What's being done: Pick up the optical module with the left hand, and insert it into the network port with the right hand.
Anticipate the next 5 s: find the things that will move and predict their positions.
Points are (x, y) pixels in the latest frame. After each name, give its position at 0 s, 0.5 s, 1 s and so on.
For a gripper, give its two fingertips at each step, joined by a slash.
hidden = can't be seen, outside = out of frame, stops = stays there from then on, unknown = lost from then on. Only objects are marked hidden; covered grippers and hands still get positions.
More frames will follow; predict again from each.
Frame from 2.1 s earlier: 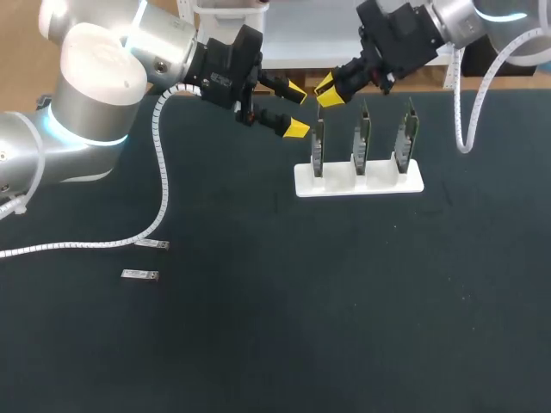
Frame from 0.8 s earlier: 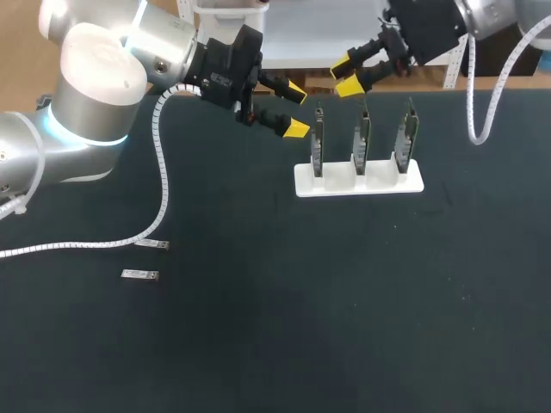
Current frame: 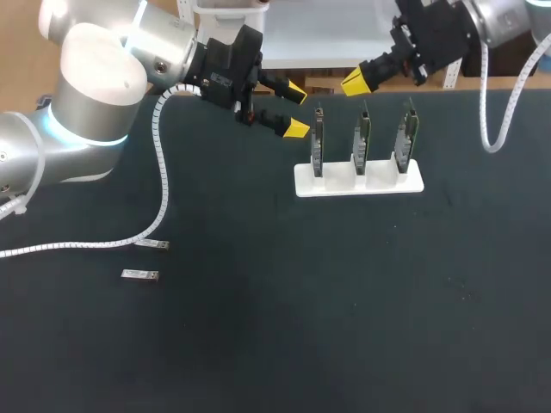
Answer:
robot's right gripper: (345, 89)/(345, 89) (342, 92)/(341, 92) (333, 94)/(332, 94) (316, 95)/(316, 95) (314, 97)/(314, 97) (316, 102)/(316, 101) (314, 104)/(314, 104) (315, 102)/(314, 102) (315, 105)/(315, 105) (315, 106)/(315, 106) (313, 102)/(313, 102)

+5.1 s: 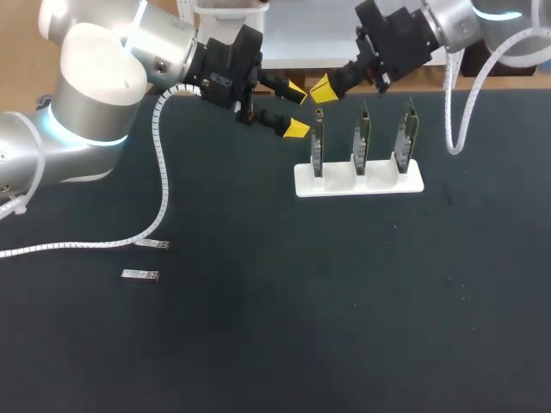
robot's left gripper: (303, 100)/(305, 130) (303, 100)/(305, 130) (303, 100)/(305, 130) (303, 100)/(305, 130) (303, 100)/(305, 130) (303, 100)/(305, 130) (303, 100)/(305, 130) (287, 86)/(289, 122) (210, 139)/(210, 177) (186, 160)/(182, 198) (185, 161)/(181, 198)
robot's right gripper: (314, 97)/(314, 97) (351, 77)/(351, 77) (385, 88)/(385, 88) (389, 96)/(389, 96) (390, 99)/(390, 99) (390, 103)/(390, 102) (394, 112)/(386, 93) (396, 117)/(384, 89) stops

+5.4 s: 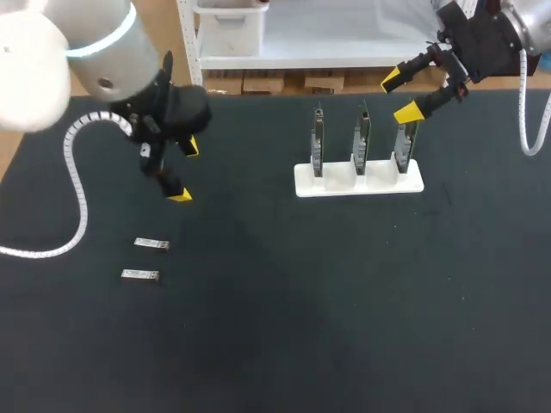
silver optical module: (152, 244) (152, 244) (152, 244) (152, 244) (152, 244) (152, 244) (152, 244) (152, 244) (152, 244) (153, 242) (167, 226)
robot's left gripper: (192, 155)/(185, 196) (182, 180)/(175, 225) (156, 196)/(144, 239) (151, 211)/(138, 253) (148, 218)/(136, 260) (148, 220)/(138, 261) (149, 221)/(138, 262) (147, 224)/(137, 264) (147, 225)/(138, 261) (141, 240)/(140, 246) (152, 231)/(151, 237)

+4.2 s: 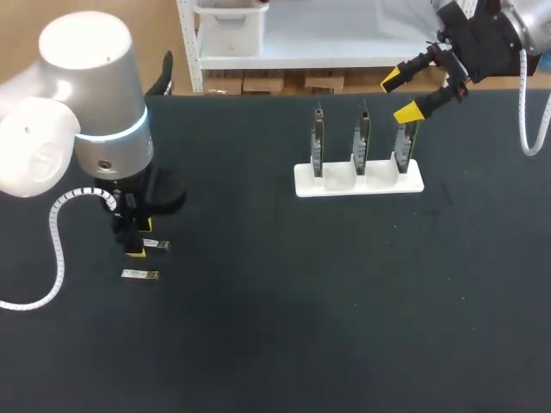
silver optical module: (152, 244) (154, 241) (176, 216) (181, 182) (186, 174) (227, 111) (255, 94) (276, 83) (294, 71) (320, 61) (343, 62)
robot's left gripper: (144, 231)/(139, 255) (141, 240)/(140, 245) (165, 218)/(164, 223) (170, 186)/(169, 192) (176, 180)/(176, 186) (223, 118)/(223, 124) (246, 105)/(246, 111) (268, 98)/(268, 104) (293, 81)/(293, 87) (319, 72)/(319, 77) (343, 75)/(343, 80)

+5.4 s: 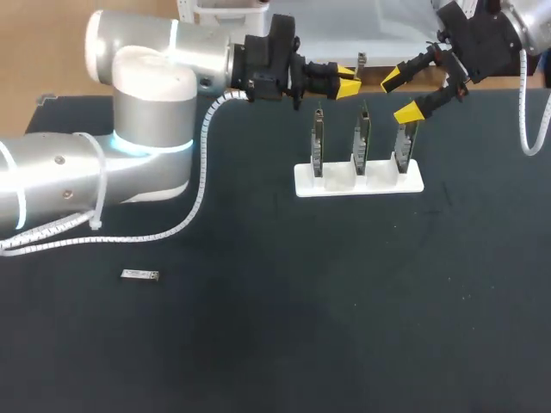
silver optical module: (360, 66) (367, 75) (369, 80) stops
robot's left gripper: (356, 80)/(357, 85) (363, 88)/(365, 93) (367, 94)/(368, 98) (370, 97)/(371, 102) stops
robot's right gripper: (396, 117)/(384, 89) (396, 117)/(384, 89) (396, 117)/(384, 89) (396, 117)/(384, 89) (396, 117)/(384, 89) (396, 117)/(384, 89) (399, 103)/(388, 73) (387, 92)/(379, 64) (372, 92)/(364, 62) (370, 93)/(362, 63) (369, 82)/(366, 72)

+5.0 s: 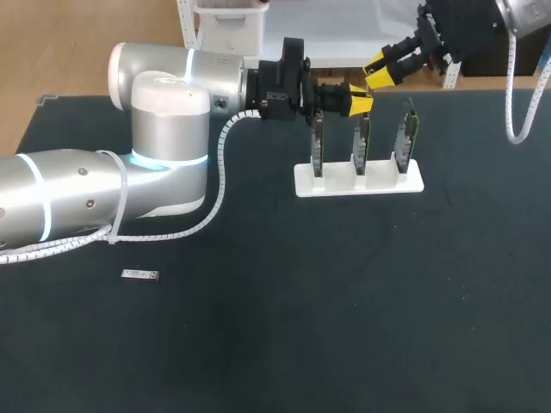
robot's left gripper: (369, 99)/(370, 103) (369, 96)/(371, 106) (365, 80)/(371, 112) (352, 74)/(360, 106) (356, 82)/(363, 114) (346, 83)/(356, 114) (346, 90)/(357, 122) (346, 93)/(356, 125) (349, 93)/(357, 124) stops

